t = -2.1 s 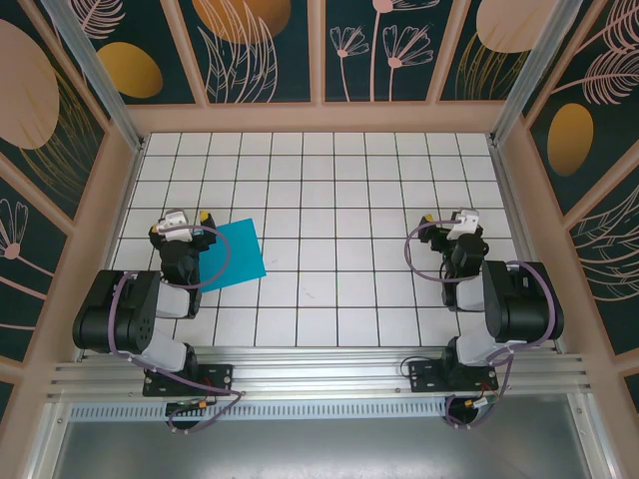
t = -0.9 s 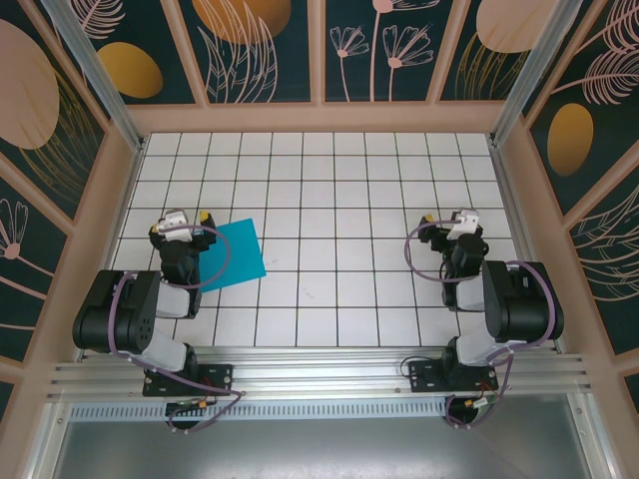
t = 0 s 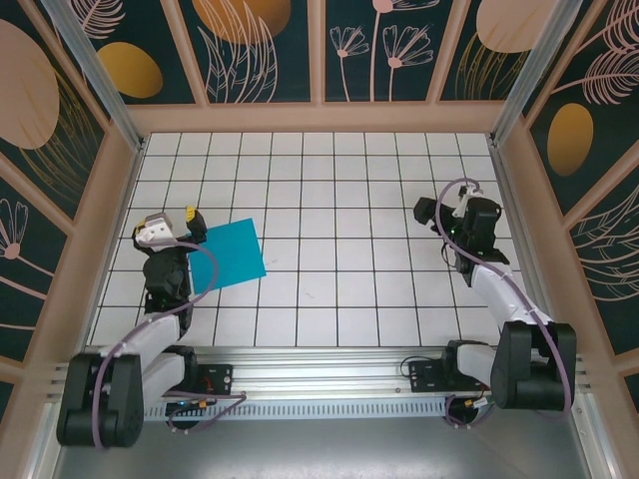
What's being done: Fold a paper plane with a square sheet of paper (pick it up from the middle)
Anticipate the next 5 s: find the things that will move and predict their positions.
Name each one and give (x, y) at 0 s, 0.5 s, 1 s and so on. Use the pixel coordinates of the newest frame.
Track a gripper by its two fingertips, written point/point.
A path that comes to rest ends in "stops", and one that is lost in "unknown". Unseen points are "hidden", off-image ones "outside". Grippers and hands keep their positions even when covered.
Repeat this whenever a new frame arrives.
turquoise square paper sheet: (225, 255) (225, 255) (225, 255) (225, 255) (231, 253) (268, 252) (290, 259) (292, 263) (292, 263) (292, 263) (298, 262)
robot's left gripper: (150, 219)/(188, 208) (152, 217)/(188, 206) (167, 234)/(195, 214) (206, 240)/(231, 224) (215, 239)/(238, 224) (259, 238)/(283, 228) (284, 243)/(310, 234) (249, 227)/(276, 214) (213, 238)/(240, 220) (200, 253)/(227, 233) (198, 253)/(226, 233)
robot's right gripper: (422, 202)/(449, 214) (366, 221)/(388, 229) (304, 228)/(327, 231) (293, 229)/(316, 234) (300, 234)/(325, 239) (335, 229)/(359, 239) (342, 228)/(365, 238) (311, 213)/(333, 221) (286, 214)/(308, 222) (273, 232)/(294, 237) (278, 264)/(300, 268)

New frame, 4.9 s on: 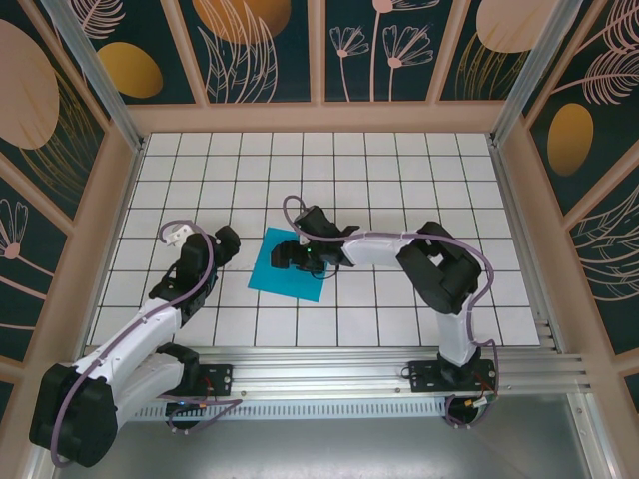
turquoise square paper sheet: (292, 263) (324, 255) (332, 252) (332, 252) (332, 251) (332, 251) (332, 251) (333, 250) (334, 249) (336, 247) (329, 242)
robot's left gripper: (198, 253)/(226, 232) (202, 248)/(229, 229) (204, 243)/(232, 226) (204, 245)/(233, 229) (203, 245)/(232, 228) (210, 246)/(239, 230) (221, 243)/(249, 230) (225, 244)/(253, 231) (230, 244)/(257, 232) stops
robot's right gripper: (275, 264)/(298, 267) (311, 259)/(331, 259) (320, 240)/(344, 240) (311, 247)/(337, 246) (309, 241)/(337, 239) (309, 242)/(342, 239) (315, 248)/(344, 245) (313, 248)/(344, 244) (313, 250)/(342, 246) (318, 248)/(340, 245) (321, 244)/(333, 244)

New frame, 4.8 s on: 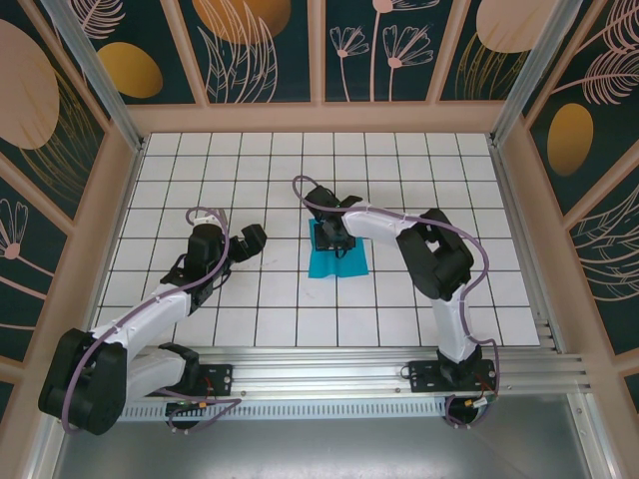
turquoise square paper sheet: (336, 246) (318, 235) (324, 242) (335, 252) stops
robot's left gripper: (232, 242)/(259, 230) (232, 240)/(259, 228) (242, 240)/(268, 229) (262, 240)/(285, 231) (278, 239)/(299, 231) (278, 239)/(299, 231) (280, 240)/(300, 232) (297, 236)/(308, 231) (320, 247)/(321, 246) (324, 252)/(325, 251) (324, 252)/(325, 251)
robot's right gripper: (324, 245)/(339, 244) (304, 226)/(315, 228) (328, 242)/(341, 249) (336, 246)/(356, 254) (336, 247)/(359, 254) (337, 249)/(359, 255) (335, 249)/(360, 255) (336, 250)/(360, 255) (337, 249)/(359, 255) (336, 248)/(359, 255) (342, 246)/(359, 254)

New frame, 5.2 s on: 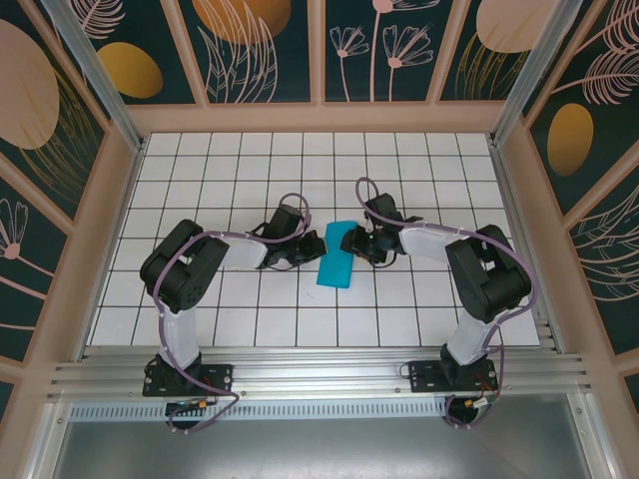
robot's left gripper: (324, 252)/(325, 251) (309, 231)/(317, 228) (302, 235)/(310, 231) (306, 242)/(314, 238) (322, 242)/(325, 241) (331, 242)/(331, 242) stops
robot's right gripper: (345, 248)/(358, 254) (346, 249)/(359, 254) (344, 249)/(360, 254) (344, 250)/(360, 255) (345, 250)/(360, 255) (344, 250)/(360, 255) (343, 249)/(360, 254) (350, 230)/(353, 231) (345, 249)/(345, 249) (347, 261)/(348, 261) (349, 263)/(350, 263)

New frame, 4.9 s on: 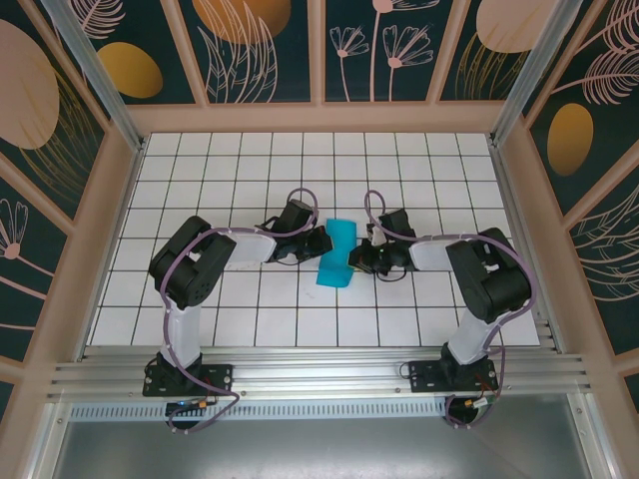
robot's right gripper: (348, 263)/(349, 263) (349, 270)/(350, 271) (346, 272)/(347, 272) (345, 278)/(346, 279) (345, 281)/(346, 281) (346, 284)/(348, 285) (347, 264)/(349, 265) (351, 249)/(352, 250) (352, 249)/(354, 250) (354, 240)/(356, 241) (352, 229)/(353, 230)

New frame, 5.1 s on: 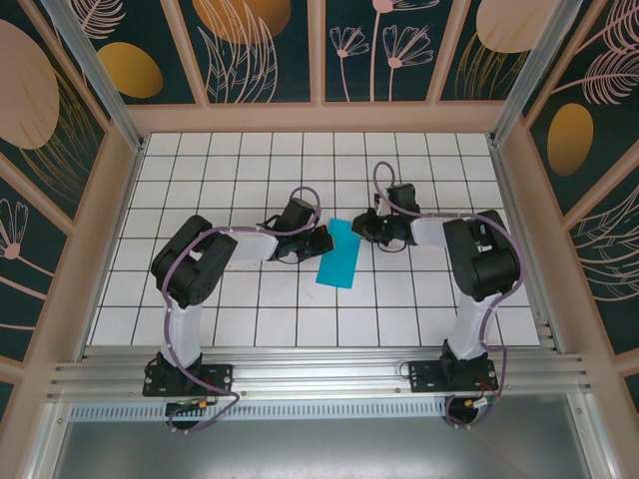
robot's right gripper: (351, 228)/(353, 230) (354, 229)/(356, 230) (358, 226)/(360, 227) (357, 220)/(359, 221) (359, 220)/(361, 222) (355, 220)/(358, 221) (358, 226)/(360, 228) (354, 246)/(356, 248) (348, 251)/(351, 252) (345, 277)/(349, 279) (343, 284)/(346, 286)

